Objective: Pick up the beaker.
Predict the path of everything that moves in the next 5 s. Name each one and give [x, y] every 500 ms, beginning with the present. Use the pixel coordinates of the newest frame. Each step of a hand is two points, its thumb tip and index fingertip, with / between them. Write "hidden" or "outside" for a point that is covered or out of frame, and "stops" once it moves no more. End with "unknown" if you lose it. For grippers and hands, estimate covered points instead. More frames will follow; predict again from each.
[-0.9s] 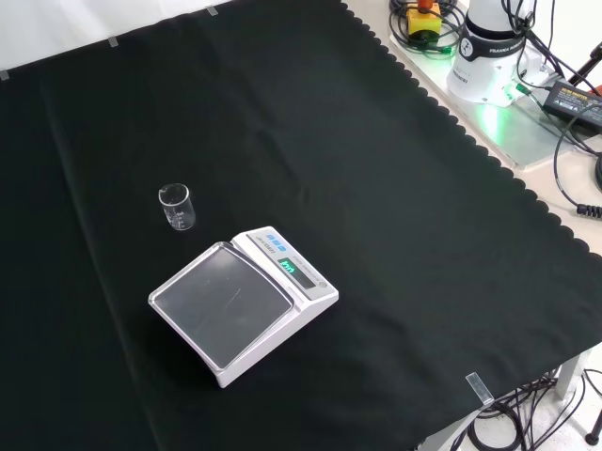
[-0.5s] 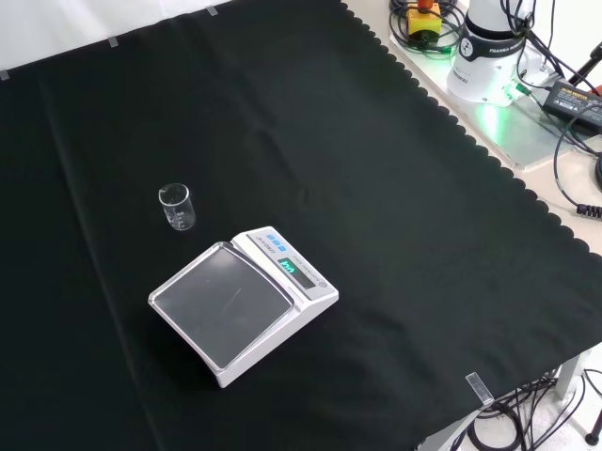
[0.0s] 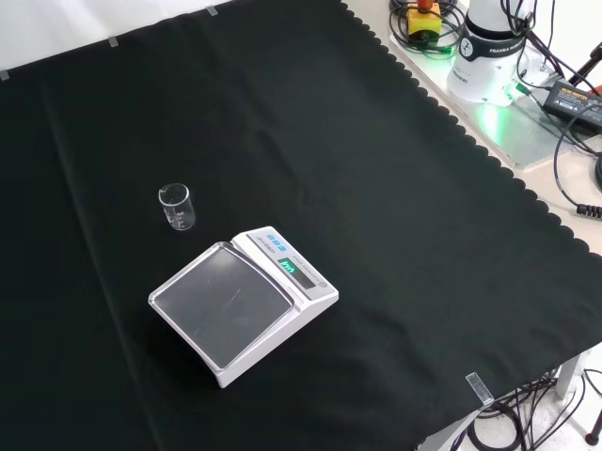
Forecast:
white robot hand: outside outside [236, 64]/[155, 36] [182, 108]/[106, 85] [186, 144]/[113, 127] [193, 173]/[123, 161] [202, 199]/[134, 191] [193, 209]/[131, 200] [195, 213]/[132, 204] [204, 216]/[158, 211] [207, 218]/[168, 208]

